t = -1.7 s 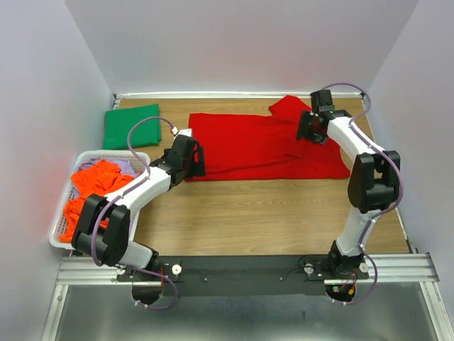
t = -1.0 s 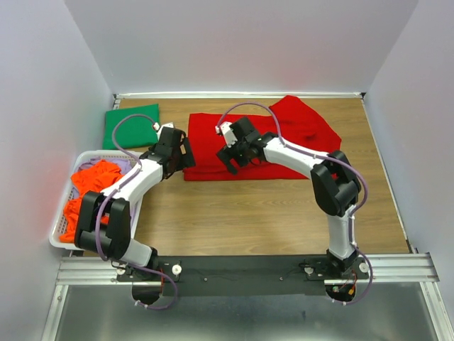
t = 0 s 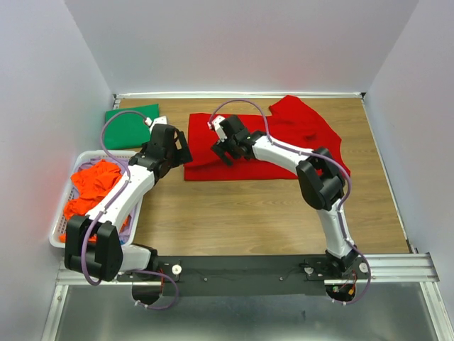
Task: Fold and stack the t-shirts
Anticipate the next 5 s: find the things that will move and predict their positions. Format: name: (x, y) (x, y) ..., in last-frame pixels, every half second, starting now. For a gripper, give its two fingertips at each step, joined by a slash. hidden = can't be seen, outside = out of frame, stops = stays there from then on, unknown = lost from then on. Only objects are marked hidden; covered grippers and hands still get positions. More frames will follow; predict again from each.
robot's left gripper: (166, 162)/(187, 155) (178, 162)/(198, 158) (189, 164)/(206, 163) (189, 172)/(204, 171) (186, 177)/(202, 176) (182, 165)/(203, 164) (180, 163)/(201, 161) (180, 163)/(201, 161) (179, 166)/(201, 164) stops
robot's right gripper: (227, 159)/(241, 145) (240, 137)/(258, 128) (311, 155)/(325, 160) (333, 168)/(338, 172) (344, 180)/(347, 184) (323, 149)/(335, 161) (296, 148)/(305, 160) (292, 151)/(301, 163) (286, 146)/(295, 157) (270, 124)/(280, 134) (281, 133)/(291, 140)

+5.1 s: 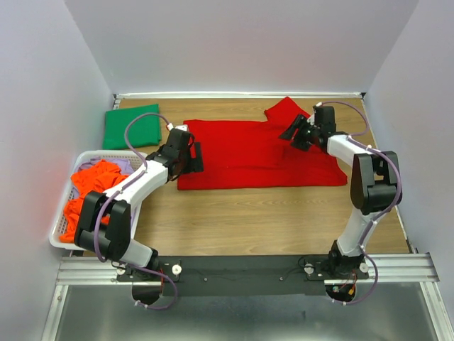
red t-shirt: (262, 151) (262, 151) (262, 151) (263, 152) (267, 162) stops
robot's left gripper: (178, 169)/(200, 167) (178, 171)/(199, 169) (179, 174)/(200, 172) (181, 180)/(201, 179) (180, 191)/(201, 190) (175, 133)/(194, 132) (180, 121)/(195, 121) (179, 124)/(195, 124) (179, 125)/(195, 126) (178, 131)/(194, 131) (181, 130)/(193, 130)
robot's right gripper: (279, 137)/(289, 144) (267, 147)/(276, 153) (288, 136)/(298, 144) (323, 168)/(332, 178) (338, 182)/(349, 194) (338, 141)/(349, 148) (331, 135)/(339, 138) (321, 135)/(329, 136) (320, 135)/(325, 136) stops

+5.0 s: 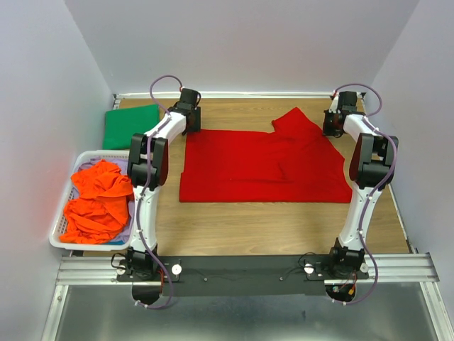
robot's left gripper: (181, 130)/(193, 130) (184, 130)/(190, 130) (185, 131)/(188, 131) (186, 130)/(186, 130) (183, 127)/(183, 127) (181, 126)/(181, 126) (178, 131)/(178, 131) (178, 143)/(178, 143) (179, 153)/(179, 153) (171, 156)/(185, 154) (165, 156)/(182, 154)
robot's right gripper: (323, 135)/(323, 135) (323, 135)/(323, 135) (323, 135)/(323, 135) (323, 134)/(323, 134) (323, 132)/(323, 132) (327, 126)/(327, 126) (329, 137)/(329, 137) (332, 145)/(332, 145) (332, 157)/(332, 157) (328, 145)/(342, 150) (304, 128)/(317, 130)

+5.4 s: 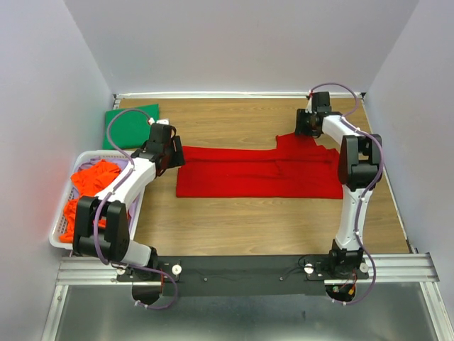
robot's left gripper: (164, 163)/(181, 160) (164, 163)/(181, 160) (166, 161)/(183, 158) (170, 162)/(186, 160) (171, 162)/(187, 160) (181, 156)/(197, 156) (183, 157)/(199, 156) (187, 154)/(200, 153) (184, 158)/(194, 158) (182, 162)/(194, 160) (188, 146)/(202, 145)
robot's right gripper: (295, 134)/(305, 135) (299, 137)/(299, 137) (305, 146)/(305, 146) (304, 175)/(304, 175) (305, 187)/(314, 191) (292, 164)/(308, 167) (274, 192)/(287, 193) (304, 160)/(314, 164) (329, 156)/(333, 159) (339, 150)/(341, 153) (304, 161)/(312, 167)

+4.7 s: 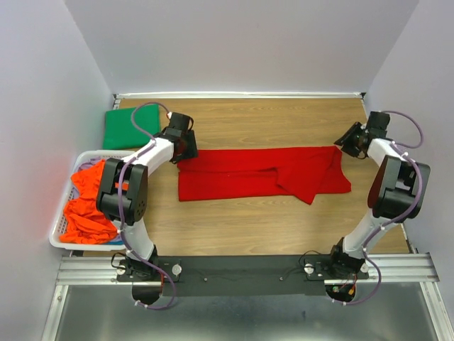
red t-shirt: (265, 173) (265, 173) (261, 154) (263, 157) (270, 166) stops
robot's left gripper: (180, 158)/(194, 156) (193, 153)/(206, 153) (196, 163)/(208, 163) (216, 190)/(229, 191) (246, 225)/(261, 224) (231, 203)/(247, 200) (226, 214)/(240, 216) (228, 222)/(241, 225) (234, 222)/(244, 224) (237, 225)/(245, 226) (238, 227)/(245, 228)
robot's right gripper: (335, 143)/(341, 149) (302, 173)/(311, 180) (303, 142)/(313, 147) (290, 123)/(300, 125) (267, 121)/(280, 121) (288, 134)/(305, 137) (293, 209)/(307, 214) (290, 226)/(301, 231) (292, 231)/(294, 232) stops

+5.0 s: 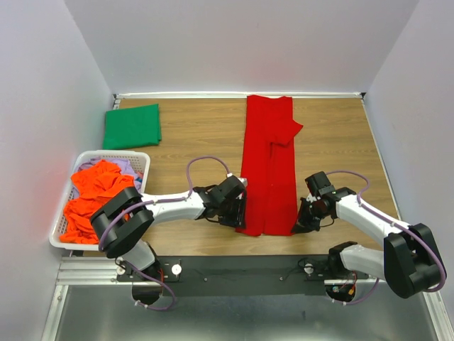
red t-shirt: (270, 166) (265, 174) (265, 160) (265, 153) (266, 151) (266, 150) (266, 150) (266, 150) (262, 153) (256, 157) (250, 160)
robot's left gripper: (238, 227)/(245, 228) (234, 240)/(234, 240) (237, 200)/(237, 200) (241, 166)/(241, 166) (238, 156)/(238, 156) (233, 155)/(240, 156) (243, 158)/(246, 158) (249, 184)/(251, 184) (244, 189)/(246, 189) (234, 199)/(236, 199) (229, 204)/(231, 204)
robot's right gripper: (292, 231)/(292, 231) (293, 234)/(293, 234) (290, 197)/(290, 197) (289, 169)/(289, 169) (293, 160)/(293, 160) (289, 158)/(296, 160) (278, 160)/(281, 160) (275, 169)/(277, 169) (269, 139)/(272, 139) (248, 165)/(251, 164) (249, 156)/(252, 156)

